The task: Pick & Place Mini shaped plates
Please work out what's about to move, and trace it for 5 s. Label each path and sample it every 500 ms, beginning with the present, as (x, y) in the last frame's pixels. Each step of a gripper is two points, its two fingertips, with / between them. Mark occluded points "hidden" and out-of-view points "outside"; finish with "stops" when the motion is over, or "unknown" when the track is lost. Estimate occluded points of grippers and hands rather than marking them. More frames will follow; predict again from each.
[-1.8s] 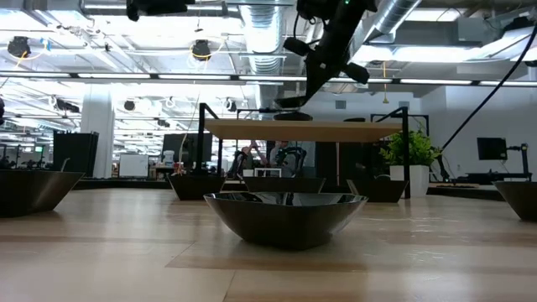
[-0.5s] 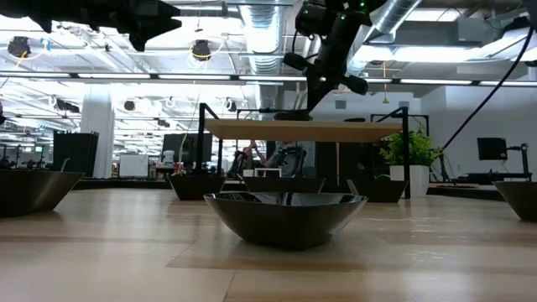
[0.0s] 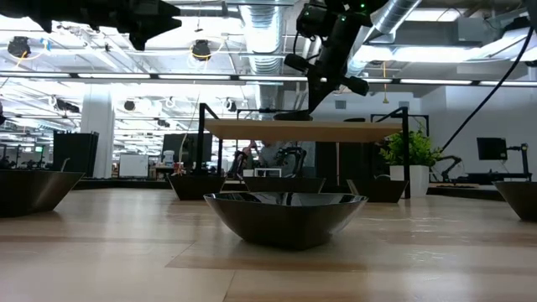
robot's left gripper: (182, 23)/(180, 13) (182, 23)/(180, 13) (181, 23)/(179, 12) (182, 23)/(180, 13) (181, 23)/(179, 9) (177, 9)/outside (173, 3)/outside stops
robot's right gripper: (309, 111)/(309, 111) (308, 110)/(312, 112) (348, 57)/(353, 60) (404, 14)/(408, 18) (415, 14)/(416, 21) (348, 106)/(352, 112) (333, 113)/(339, 121) (323, 125)/(338, 140) (343, 172)/(356, 181) (329, 209)/(342, 215) (323, 177)/(336, 187)

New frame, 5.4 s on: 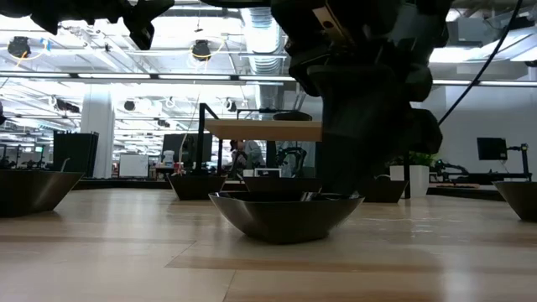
black oval mini plate: (286, 216) (279, 215) (267, 221) (253, 228) (250, 230) stops
robot's right gripper: (323, 186)/(336, 196) (314, 182)/(327, 193) (305, 193)/(320, 204) (328, 179)/(346, 198) (317, 181)/(335, 198) (314, 184)/(332, 202) (311, 188)/(323, 199) (313, 187)/(324, 198) (313, 190)/(324, 200) (277, 213)/(291, 224) (292, 216)/(305, 225)

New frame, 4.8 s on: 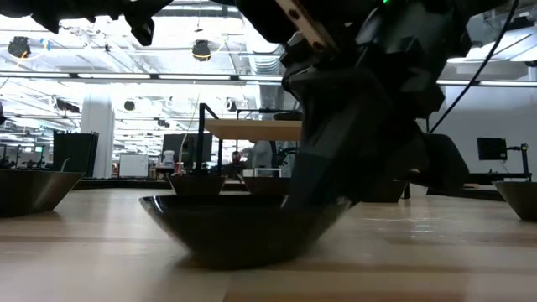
black oval mini plate: (246, 230) (251, 231) (252, 210) (290, 11) (304, 6) (301, 45) (299, 83) (296, 108) (292, 110) stops
robot's right gripper: (291, 215)/(304, 225) (295, 218)/(296, 219) (290, 194)/(292, 195) (311, 33)/(311, 33) (311, 21)/(311, 21) (313, 55)/(313, 55) (303, 86)/(303, 86) (299, 108)/(299, 109) (297, 111)/(298, 111) stops

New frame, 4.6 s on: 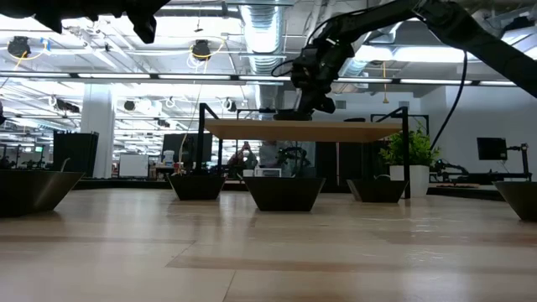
robot's right gripper: (298, 115)/(298, 115) (297, 114)/(297, 114) (294, 112)/(296, 116) (300, 112)/(302, 116) (302, 114)/(304, 116) (309, 114)/(310, 115) (311, 57)/(311, 61) (332, 43)/(332, 48) (359, 54)/(359, 61) (450, 72)/(452, 81) outside

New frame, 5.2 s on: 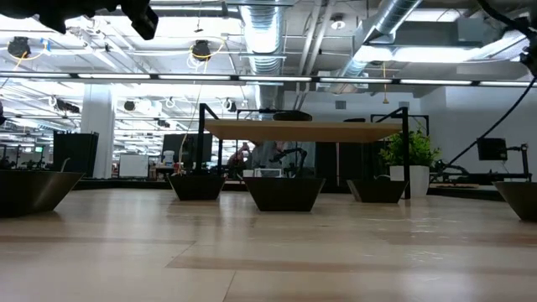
black square mini plate: (534, 200) (534, 200) (534, 200) (534, 200) (534, 200) (534, 200) (482, 144) (372, 78) (292, 54) (254, 48) (256, 52)
robot's left gripper: outside outside outside outside outside outside outside (187, 12)/outside (201, 21)/(196, 2) (201, 9)/outside (202, 9)/outside
robot's right gripper: outside outside outside outside outside outside outside (379, 66)/(379, 66) (307, 59)/(307, 59) (270, 48)/(270, 48) (275, 55)/(275, 55)

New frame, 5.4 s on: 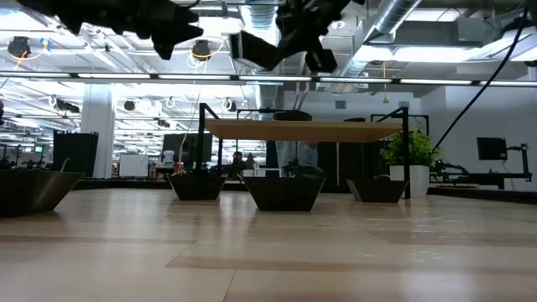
black square mini plate: (255, 51) (256, 58) (257, 65) (253, 64) (250, 61) (249, 60) (248, 59) (249, 58) (249, 58) (247, 58) (233, 63)
robot's left gripper: (202, 31)/(197, 19) (205, 35)/(195, 29) (226, 41)/(214, 43) (231, 32)/(219, 34) (231, 31)/(220, 31) (231, 27)/(218, 25) (233, 38)/(220, 39) (234, 55)/(222, 58) (230, 56)/(229, 56) (231, 55)/(230, 55) (207, 67)/(206, 67)
robot's right gripper: (275, 58)/(275, 58) (278, 74)/(278, 74) (279, 74)/(279, 74) (276, 73)/(276, 73) (272, 70)/(272, 70) (271, 69)/(271, 69) (270, 66)/(270, 66) (272, 67)/(272, 67) (271, 66)/(271, 66) (268, 61)/(270, 66) (271, 45)/(277, 56)

